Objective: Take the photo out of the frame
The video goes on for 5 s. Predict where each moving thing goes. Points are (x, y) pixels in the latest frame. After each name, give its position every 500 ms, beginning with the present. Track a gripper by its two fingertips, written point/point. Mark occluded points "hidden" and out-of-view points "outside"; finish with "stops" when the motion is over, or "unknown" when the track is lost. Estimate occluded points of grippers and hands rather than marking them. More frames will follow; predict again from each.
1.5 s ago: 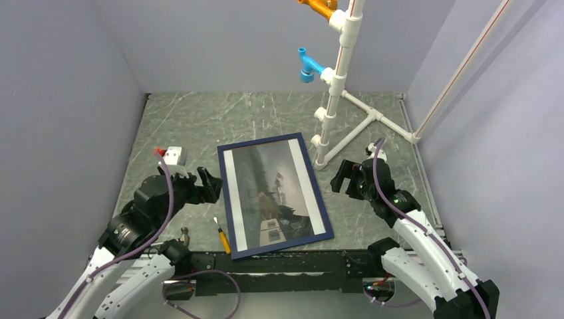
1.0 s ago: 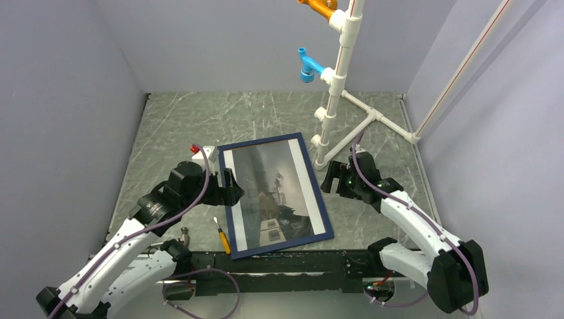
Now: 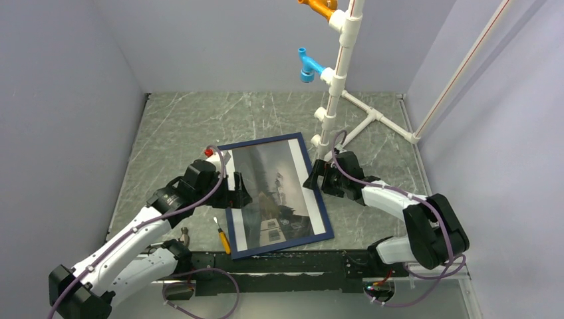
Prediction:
blue picture frame with brown backing: (275, 192) (271, 191) (266, 191) (262, 189) (260, 186) (249, 178) stops
orange-handled screwdriver: (222, 236) (217, 237) (212, 238) (209, 238) (209, 238) (204, 238) stops
robot's left gripper: (229, 198)/(251, 199) (232, 199)/(254, 199) (240, 198)/(260, 198) (248, 197)/(266, 198) (248, 194)/(265, 196) (263, 195)/(278, 208) (284, 202)/(297, 227) (290, 197)/(300, 216) (274, 199)/(293, 220) (256, 202)/(275, 219) (257, 206)/(276, 222)
robot's right gripper: (304, 185)/(323, 191) (297, 189)/(313, 191) (304, 190)/(313, 191) (305, 190)/(310, 191) (303, 184)/(308, 184) (292, 172)/(297, 171) (290, 164)/(295, 163) (291, 163)/(291, 163) (291, 178)/(308, 175) (293, 195)/(303, 193) (297, 191)/(298, 191)

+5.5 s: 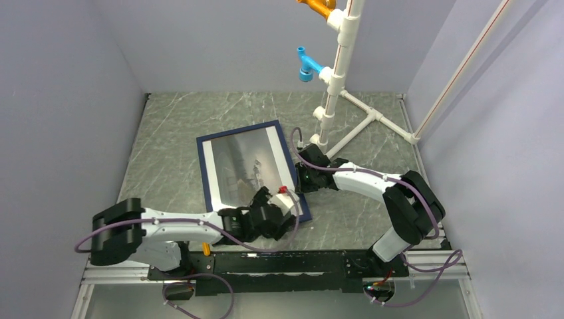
blue picture frame with brown backing: (249, 178) (249, 179) (247, 178) (233, 171) (223, 160) (215, 148) (219, 137) (223, 126) (253, 138) (247, 146) (246, 150)
robot's left gripper: (266, 203)/(285, 221) (280, 207)/(294, 227) (280, 205)/(287, 216) (269, 201)/(271, 203) (253, 186)/(257, 188) (228, 170)/(235, 171) (216, 158)/(223, 159) (202, 130)/(209, 131) (221, 143)/(225, 143) (197, 155)/(200, 152) (193, 167)/(196, 162)
robot's right gripper: (298, 190)/(300, 190) (298, 191)/(301, 190) (296, 189)/(299, 189) (281, 177)/(290, 176) (288, 167)/(311, 164) (289, 177)/(311, 175) (258, 193)/(275, 191) (260, 191)/(278, 190) (268, 192)/(288, 191) (278, 196)/(300, 195) (286, 199)/(309, 197)

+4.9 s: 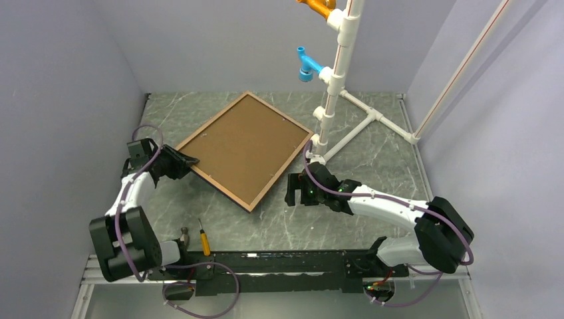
orange-handled screwdriver: (204, 238) (204, 238) (204, 238) (204, 238) (204, 238) (210, 230) (222, 216) (240, 205) (245, 204) (247, 204) (268, 207)
robot's left gripper: (193, 166)/(196, 161) (186, 174)/(193, 161) (180, 190)/(195, 171) (196, 224)/(216, 210) (199, 240)/(214, 230) (205, 236)/(208, 234) (222, 212)/(224, 211) (239, 201)/(240, 200) (248, 205)/(249, 204) (242, 211)/(249, 197) (230, 194)/(248, 193)
robot's right gripper: (286, 199)/(309, 197) (284, 197)/(307, 194) (279, 206)/(301, 200) (267, 227)/(288, 220) (268, 226)/(290, 219) (281, 234)/(302, 225) (275, 231)/(293, 220) (247, 217)/(260, 206) (242, 213)/(252, 205) (249, 210)/(251, 209) (275, 205)/(276, 204)

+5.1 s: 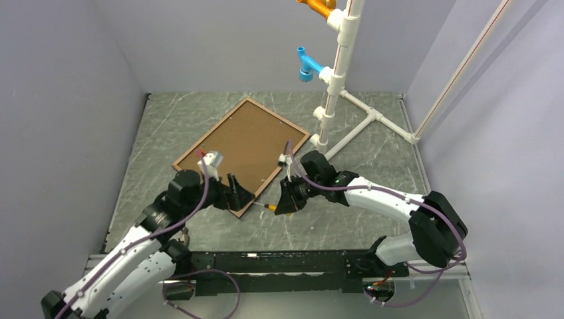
orange-handled screwdriver: (271, 208) (274, 224) (276, 223) (270, 215) (272, 210) (275, 206) (277, 201) (285, 185) (277, 172) (271, 167) (268, 168)
robot's left gripper: (236, 191)/(255, 195) (265, 208)/(272, 220) (273, 223)/(275, 227) (268, 217)/(269, 218) (269, 205)/(270, 206) (269, 205)/(270, 206) (247, 195)/(263, 198) (211, 203)/(226, 187) (215, 208)/(226, 194) (217, 205)/(225, 194) (218, 204)/(224, 196)
robot's right gripper: (276, 212)/(277, 211) (277, 227)/(277, 225) (277, 226)/(277, 225) (275, 218)/(282, 210) (269, 199)/(272, 200) (265, 196)/(266, 196) (276, 192)/(278, 192) (284, 174)/(287, 173) (272, 162)/(275, 161) (268, 160)/(271, 158) (263, 166)/(266, 164)

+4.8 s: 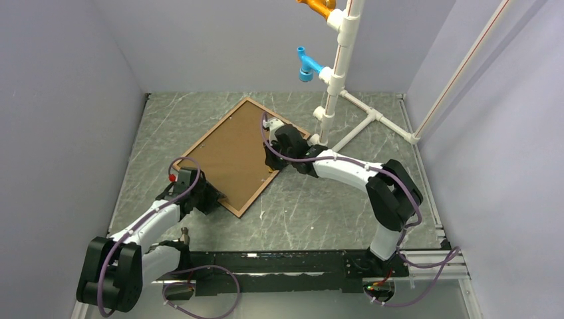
robot's left gripper: (218, 204)/(224, 196) (220, 203)/(223, 199) (221, 201)/(224, 198) (221, 202)/(224, 198) (221, 202)/(224, 198) (221, 202)/(223, 199) (221, 202)/(223, 199) (221, 202)/(223, 199) (221, 202)/(223, 199) (217, 207)/(227, 193) (219, 206)/(235, 190)
robot's right gripper: (266, 163)/(269, 161) (257, 167)/(261, 165) (262, 166)/(265, 165) (265, 161)/(268, 159) (256, 169)/(259, 167) (259, 166)/(262, 164) (267, 158)/(270, 157) (261, 162)/(264, 161) (260, 160)/(263, 158) (263, 159)/(266, 158) (266, 163)/(269, 162)

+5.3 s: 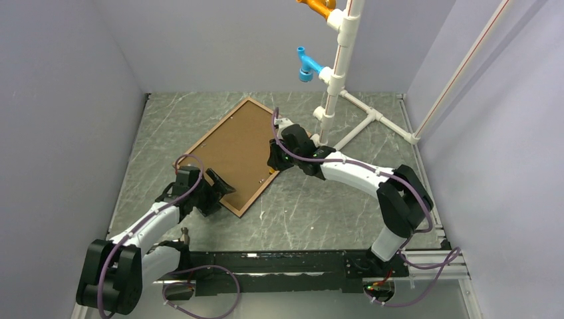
blue picture frame with brown backing: (242, 155) (242, 155) (242, 155) (242, 155) (242, 155) (241, 155) (235, 157) (231, 159) (231, 159) (232, 157) (234, 151)
orange-handled screwdriver: (272, 169) (269, 171) (264, 169) (262, 168) (268, 170) (273, 174) (276, 173) (280, 174) (283, 178) stops
robot's left gripper: (220, 206)/(234, 190) (221, 205)/(232, 192) (220, 206)/(233, 192) (221, 209)/(232, 195) (222, 205)/(228, 199) (214, 200)/(216, 198) (187, 203)/(198, 193) (204, 207)/(215, 188) (223, 215)/(228, 197) (223, 209)/(226, 196) (202, 196)/(204, 191)
robot's right gripper: (269, 163)/(272, 162) (264, 166)/(268, 165) (259, 165)/(263, 164) (258, 159)/(261, 158) (263, 163)/(266, 162) (269, 169)/(272, 167) (271, 167)/(274, 166) (276, 166)/(279, 164) (280, 171)/(283, 170) stops

